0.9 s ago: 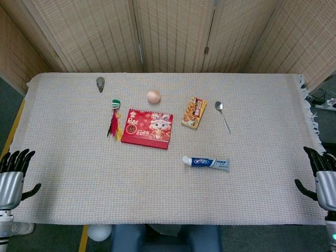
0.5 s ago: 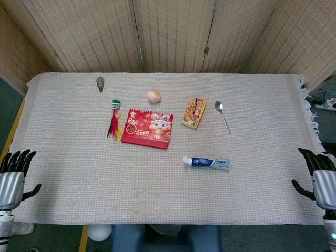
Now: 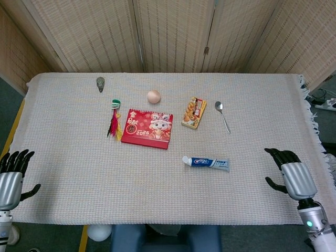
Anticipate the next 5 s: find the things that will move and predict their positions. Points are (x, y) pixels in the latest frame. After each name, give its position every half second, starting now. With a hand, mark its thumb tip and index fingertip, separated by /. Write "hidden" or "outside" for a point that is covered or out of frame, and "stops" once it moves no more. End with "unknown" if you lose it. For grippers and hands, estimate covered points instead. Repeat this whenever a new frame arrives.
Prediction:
blue toothpaste tube: (207, 163) (207, 163) (207, 163) (207, 163) (204, 163) (193, 154) (180, 146) (176, 146) (172, 145) (170, 142) (169, 144)
left robot hand: (40, 185)/(34, 152) (37, 186)/(30, 154) (36, 186)/(29, 154) (34, 186)/(27, 154) (38, 184)/(33, 152) (67, 161)/(74, 138) (105, 154)/(123, 138) (121, 157)/(140, 142) (129, 159)/(147, 145) (127, 158)/(144, 145) (120, 156)/(131, 130)
right robot hand: (266, 178)/(265, 149) (232, 174)/(225, 152) (213, 170)/(207, 152) (209, 169)/(203, 155) (205, 167)/(201, 157) (197, 157)/(192, 148) (187, 150)/(180, 142) (182, 149)/(175, 141) (178, 148)/(171, 140) (175, 146)/(169, 137) (174, 149)/(169, 139)

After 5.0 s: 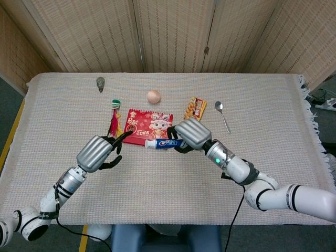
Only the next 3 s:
blue toothpaste tube: (170, 143) (158, 156) (142, 158) (135, 155) (133, 155) (149, 157) (180, 161)
left robot hand: (121, 156)/(132, 132) (108, 148)/(111, 111) (115, 144)/(122, 111) (128, 145)/(132, 111) (133, 144)/(136, 111) (122, 144)/(125, 110) (106, 142)/(103, 110)
right robot hand: (175, 148)/(170, 138) (160, 161)/(156, 150) (145, 162)/(142, 151) (137, 160)/(134, 149) (133, 161)/(130, 149) (150, 162)/(145, 152) (179, 164)/(173, 156)

